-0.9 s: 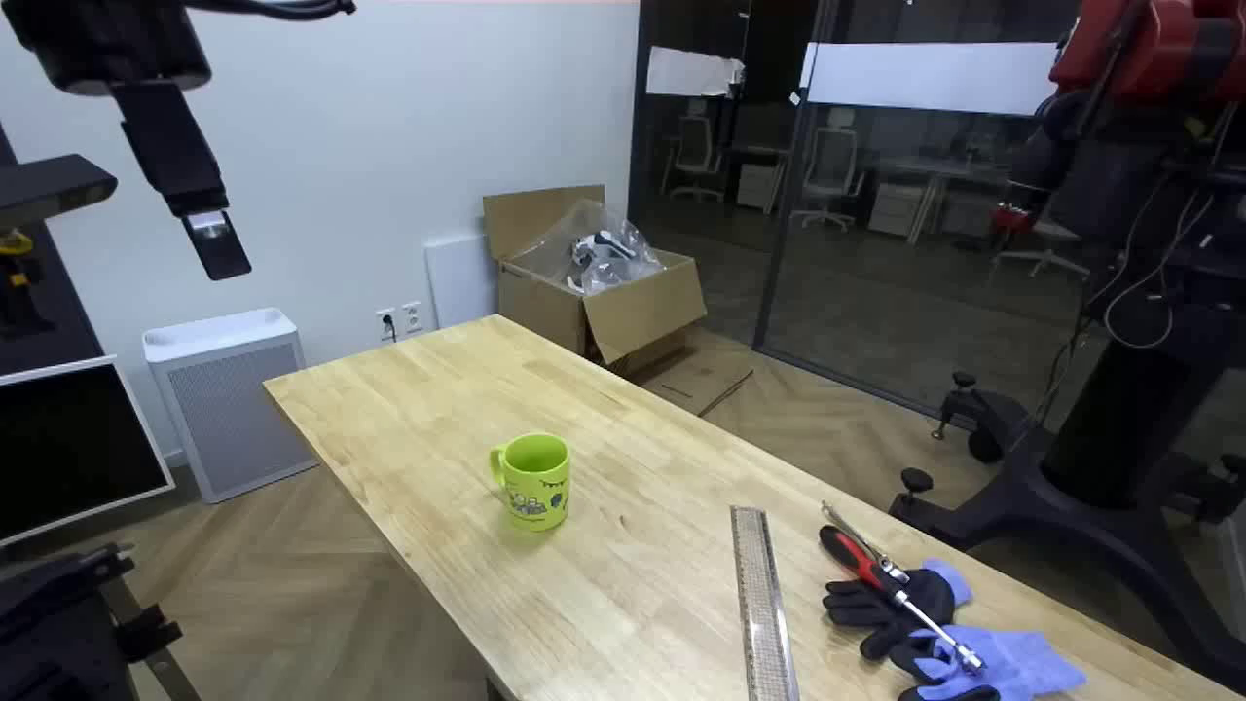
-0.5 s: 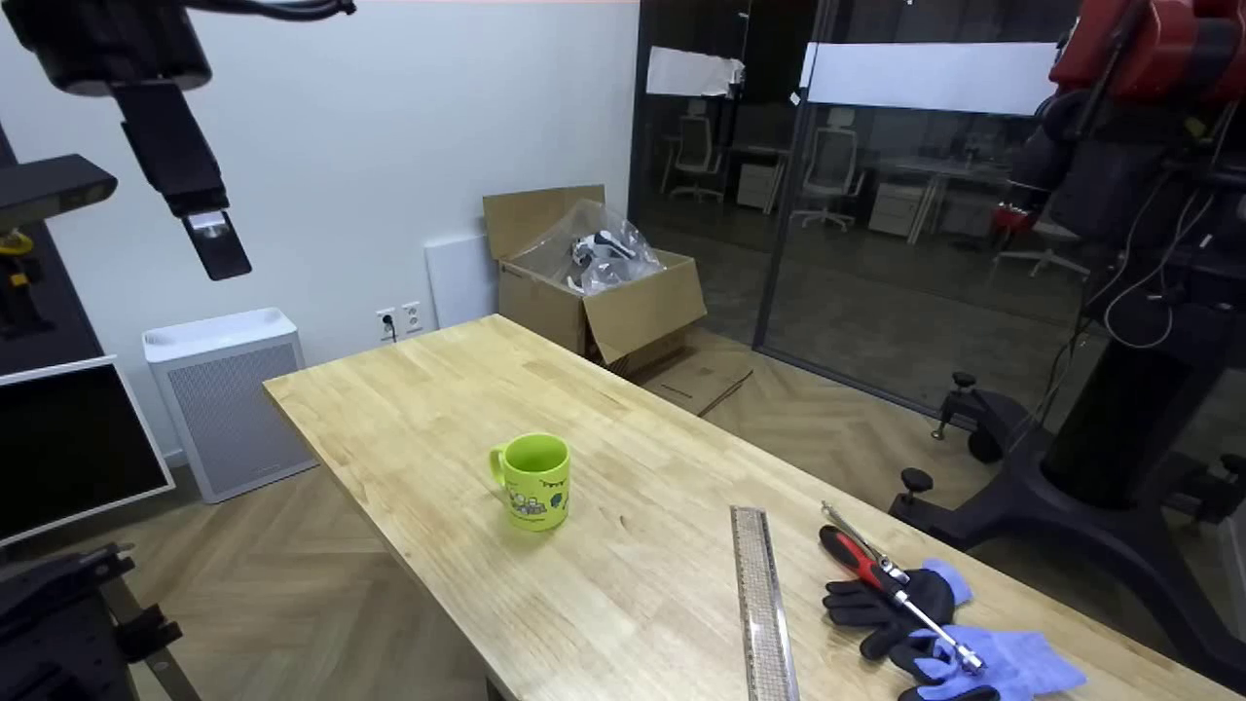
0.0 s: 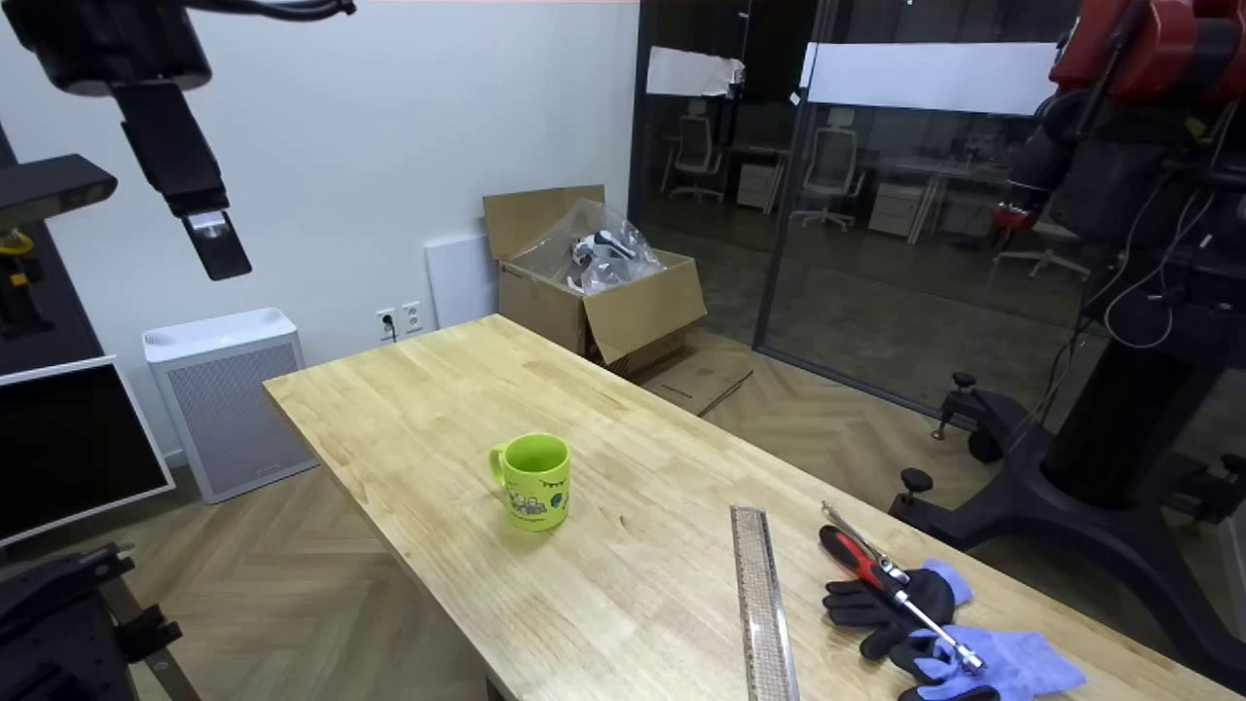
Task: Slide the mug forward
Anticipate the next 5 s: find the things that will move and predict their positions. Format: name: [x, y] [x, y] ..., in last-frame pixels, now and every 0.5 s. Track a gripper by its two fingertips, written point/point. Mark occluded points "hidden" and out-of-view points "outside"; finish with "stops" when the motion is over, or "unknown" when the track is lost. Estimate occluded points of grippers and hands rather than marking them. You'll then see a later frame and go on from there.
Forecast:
gripper: [234, 267]/[226, 259] [277, 256]/[267, 247] [463, 297]/[412, 263] [562, 371]/[500, 333] [578, 387]/[536, 353] [565, 406]/[528, 371] [551, 447]/[517, 409] [567, 500]/[533, 459] [575, 505]/[540, 468] [578, 490]/[540, 458] [572, 494]/[549, 475]

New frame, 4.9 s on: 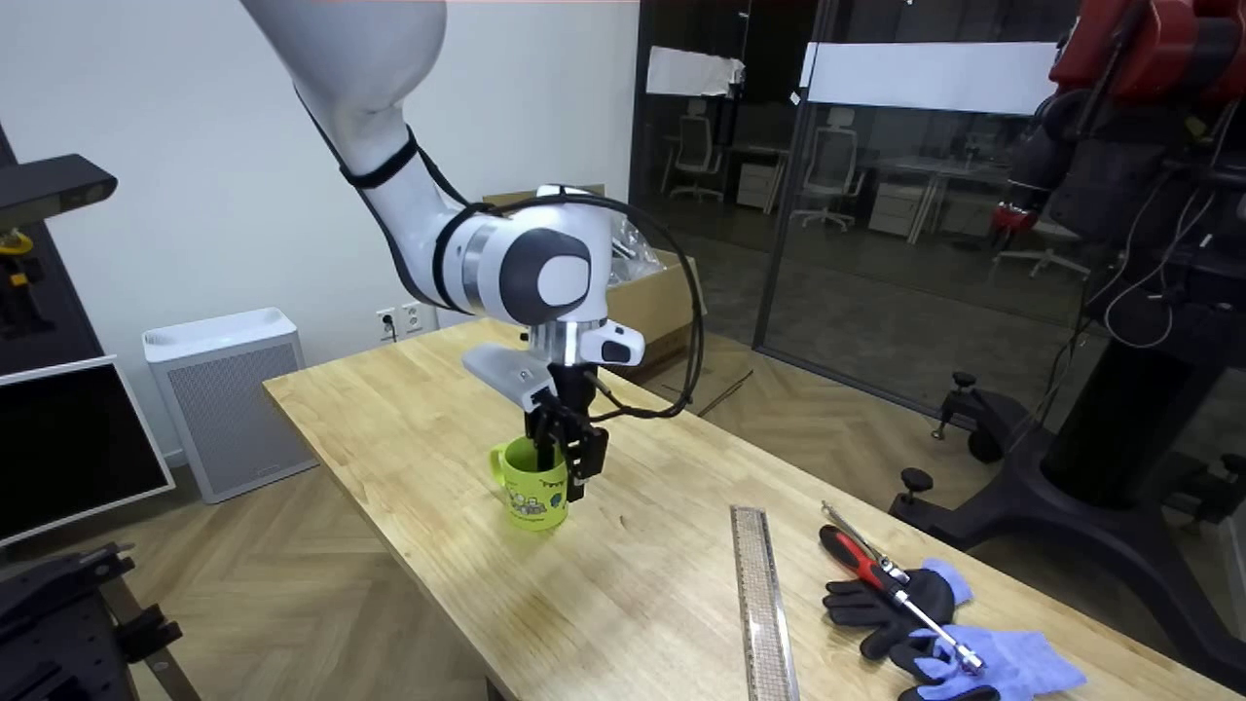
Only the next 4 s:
green printed mug: [533, 481] [534, 478] [535, 474] [531, 484] [524, 503] [523, 535] [532, 543] stops
gripper: [575, 496]/[546, 472] [563, 482]/[555, 475] [558, 477]/[554, 473] [558, 477]/[553, 474] [544, 500]/[541, 495] [533, 553]/[531, 547] [543, 564]/[541, 552] [559, 567]/[550, 523] [547, 533]/[533, 476]

